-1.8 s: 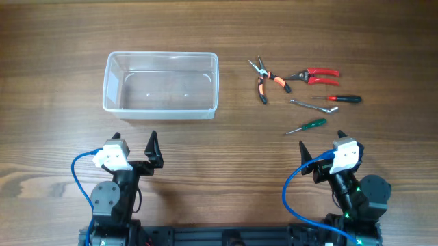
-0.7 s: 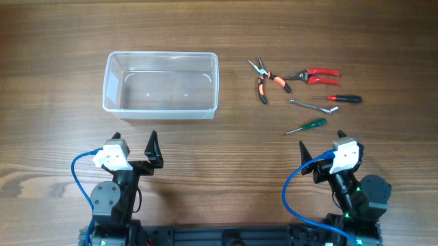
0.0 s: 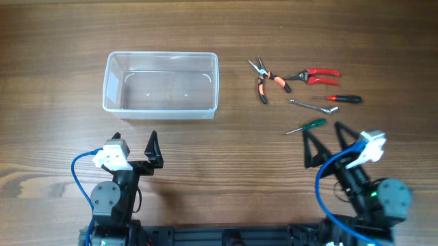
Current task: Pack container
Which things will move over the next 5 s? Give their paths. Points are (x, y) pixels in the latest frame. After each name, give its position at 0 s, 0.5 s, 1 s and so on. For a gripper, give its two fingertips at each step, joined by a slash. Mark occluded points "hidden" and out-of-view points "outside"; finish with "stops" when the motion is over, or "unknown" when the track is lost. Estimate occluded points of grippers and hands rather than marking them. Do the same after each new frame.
clear plastic container: (161, 85) (161, 85) (161, 85) (161, 85) (169, 87) (182, 89) stops
robot's right gripper: (306, 131)/(335, 122) (324, 51)/(360, 52) (233, 55)/(266, 54) (209, 79)/(235, 81) (214, 96)/(230, 98) (235, 108)/(250, 109) (273, 36)/(305, 33) (352, 71)/(380, 83) (321, 98)/(345, 110) (335, 81)/(344, 102) (342, 96)/(347, 113)

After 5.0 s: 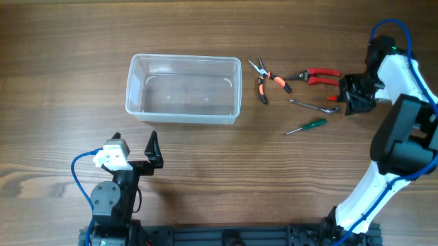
black and red screwdriver: (339, 98) (339, 100) (296, 77) (246, 48) hidden (206, 81) stops
green screwdriver: (307, 126) (307, 126) (307, 126) (307, 126) (307, 126) (307, 126) (307, 126) (307, 126) (306, 128) (303, 117) (274, 34)
robot's right gripper: (342, 96)/(347, 113) (340, 101)/(341, 104) (343, 41)/(345, 43) (211, 61)/(213, 58) (206, 88)/(206, 85) (209, 56)/(226, 32) (347, 73)/(362, 92) (317, 121)/(324, 137) (315, 123)/(321, 136) (310, 120)/(312, 125) (270, 43)/(270, 43)

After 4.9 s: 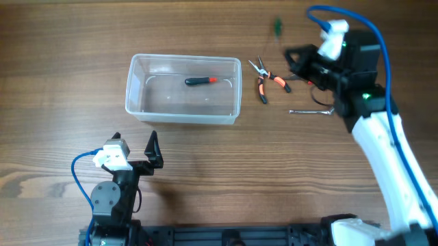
green screwdriver: (274, 35) (272, 27) (271, 19) stops
silver socket wrench: (313, 111) (313, 111) (313, 111) (299, 94) (277, 68) (255, 43) (216, 74) (202, 98) stops
robot's right gripper: (283, 49)/(283, 49) (262, 57)/(270, 57) (310, 99)/(320, 113) (309, 112)/(312, 121) (309, 115)/(310, 116) (271, 49)/(272, 49) (206, 87)/(207, 86) (205, 103)/(211, 85) (290, 9)/(319, 3) (323, 64)/(332, 82) (332, 68)/(333, 84)

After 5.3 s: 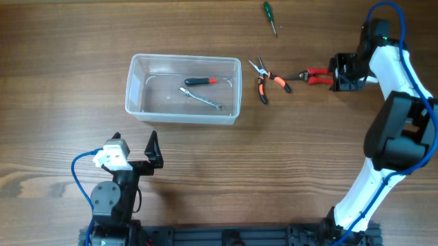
red-handled snips: (314, 77) (314, 79) (313, 81) (315, 67) (227, 48) (214, 72) (201, 97) stops
robot's right gripper: (330, 73)/(331, 88) (327, 79)/(328, 90) (327, 83)/(327, 85) (330, 58)/(330, 60) (213, 43)/(214, 41) (194, 89)/(194, 87) (193, 91)/(201, 66) (303, 23)/(329, 30) (282, 83)/(297, 92) (269, 80)/(283, 86) (272, 91)/(277, 92)

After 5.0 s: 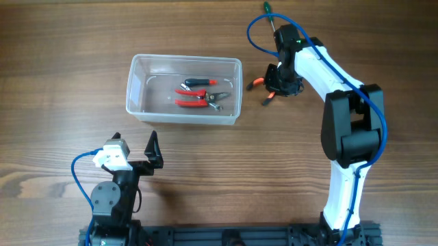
green screwdriver: (270, 18) (270, 18) hidden (270, 18) (270, 18) hidden (270, 18) (270, 18) (270, 18) (274, 18) (282, 18)
orange and black pliers: (268, 85) (276, 84) (224, 31) (205, 84) (197, 108) (205, 106) stops
robot's right gripper: (272, 91)/(277, 92) (284, 92)/(286, 92) (227, 37)/(229, 35) (211, 75)/(211, 73) (208, 102)/(209, 70) (232, 8)/outside (270, 2)/(297, 0) (269, 14)/(291, 14) (271, 26)/(290, 25) (280, 29)/(284, 29) (283, 34)/(283, 34)

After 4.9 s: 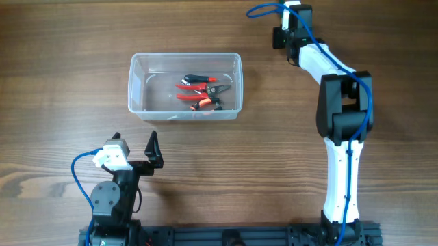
robot's right gripper: (282, 32)/(283, 32) (286, 39)/(286, 39) (274, 9)/(275, 9) (288, 15)/(299, 15) (276, 32)/(288, 32) (283, 32)/(283, 32) (284, 34)/(284, 34) (288, 15)/(289, 15) (273, 28)/(283, 29) (284, 15)/(297, 16) (286, 11)/(298, 12)

